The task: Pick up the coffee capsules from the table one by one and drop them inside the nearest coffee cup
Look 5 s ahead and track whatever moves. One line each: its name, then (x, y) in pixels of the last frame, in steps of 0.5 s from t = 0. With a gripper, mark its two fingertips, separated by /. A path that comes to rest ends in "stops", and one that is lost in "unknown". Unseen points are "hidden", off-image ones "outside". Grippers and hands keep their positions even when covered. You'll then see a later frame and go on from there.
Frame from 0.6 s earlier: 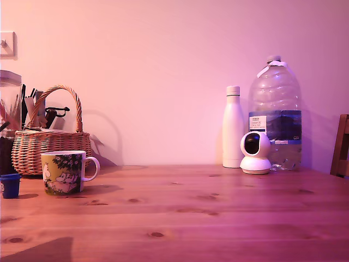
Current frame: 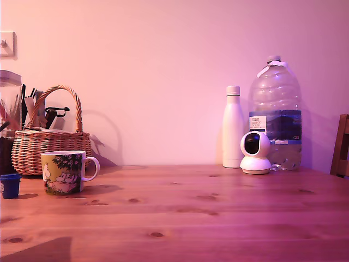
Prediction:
gripper: outside outside outside outside outside outside outside outside/(5, 157) outside/(16, 173) outside/(24, 184) outside/(23, 188)

